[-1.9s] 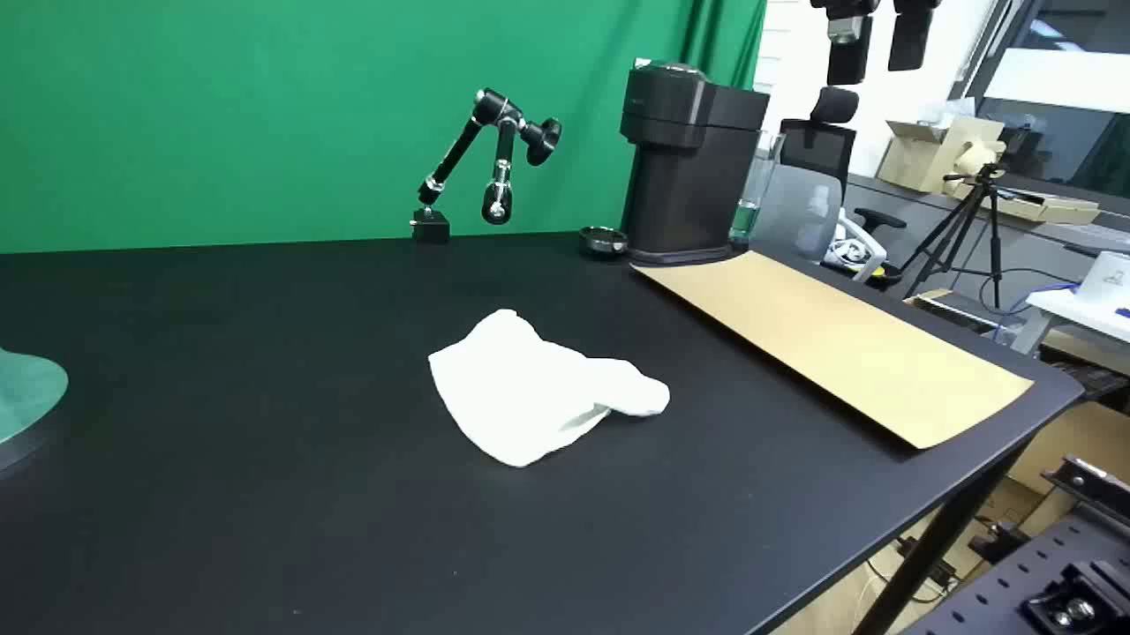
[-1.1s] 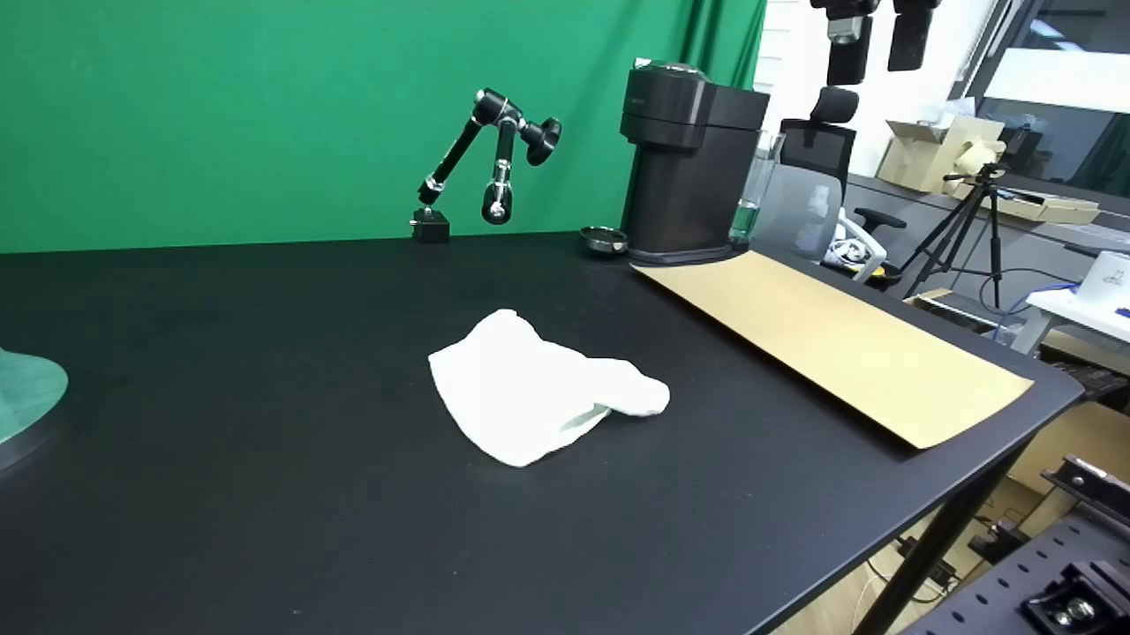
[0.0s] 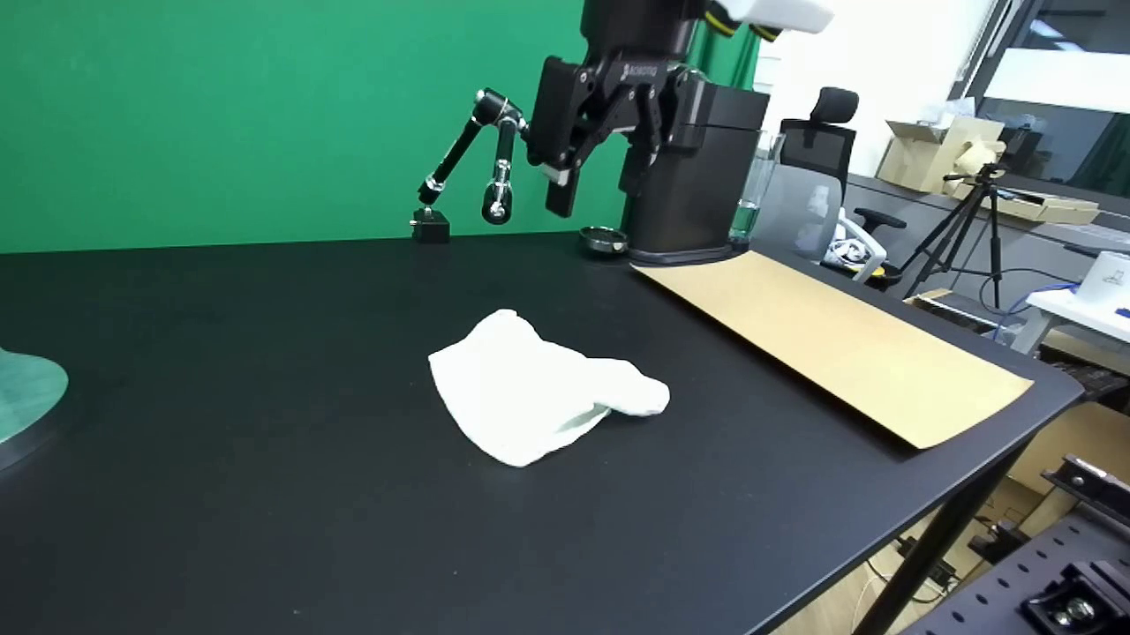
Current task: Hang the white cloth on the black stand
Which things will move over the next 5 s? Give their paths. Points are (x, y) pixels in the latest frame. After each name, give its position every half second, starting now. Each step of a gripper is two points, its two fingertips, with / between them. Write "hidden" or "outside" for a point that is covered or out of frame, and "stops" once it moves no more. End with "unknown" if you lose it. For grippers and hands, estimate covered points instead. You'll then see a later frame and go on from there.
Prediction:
white cloth: (533, 390) (533, 390) (533, 390) (532, 385) (519, 308) (506, 231) (499, 181) (509, 208) (487, 263) (465, 317) (457, 335)
gripper: (626, 189)/(563, 209) (586, 285)/(516, 311) (555, 335)/(496, 357) (522, 358)/(501, 365) (500, 292)/(497, 293) (489, 142)/(486, 143) (502, 83)/(499, 84) (538, 107)/(523, 111) (563, 114)/(513, 127) (543, 137)/(470, 161) (517, 198)/(443, 237)

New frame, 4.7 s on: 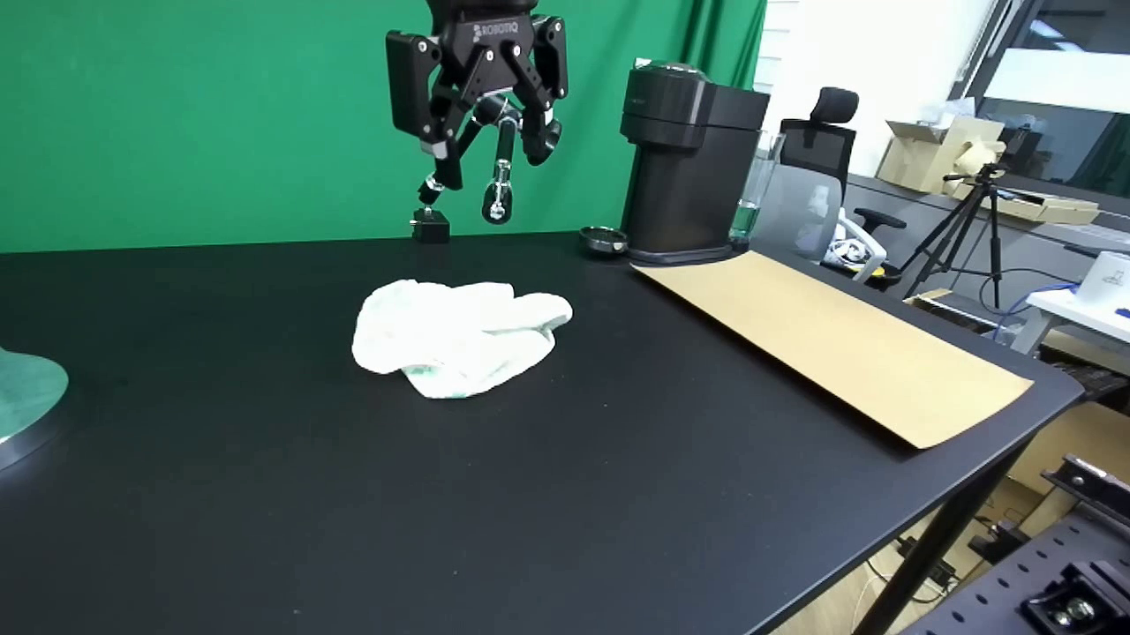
white cloth: (457, 335) (457, 335) (457, 335) (457, 335) (457, 335) (451, 327) (439, 237) (459, 117) (500, 90) (504, 126) (502, 175)
gripper: (528, 155)/(453, 185) (516, 224)/(444, 265) (500, 286)/(437, 336) (487, 301)/(436, 347) (470, 319)/(446, 340) (446, 288)/(445, 289) (443, 159)/(442, 160) (477, 23)/(476, 24) outside (523, 47)/(522, 48) (537, 55)/(513, 74)

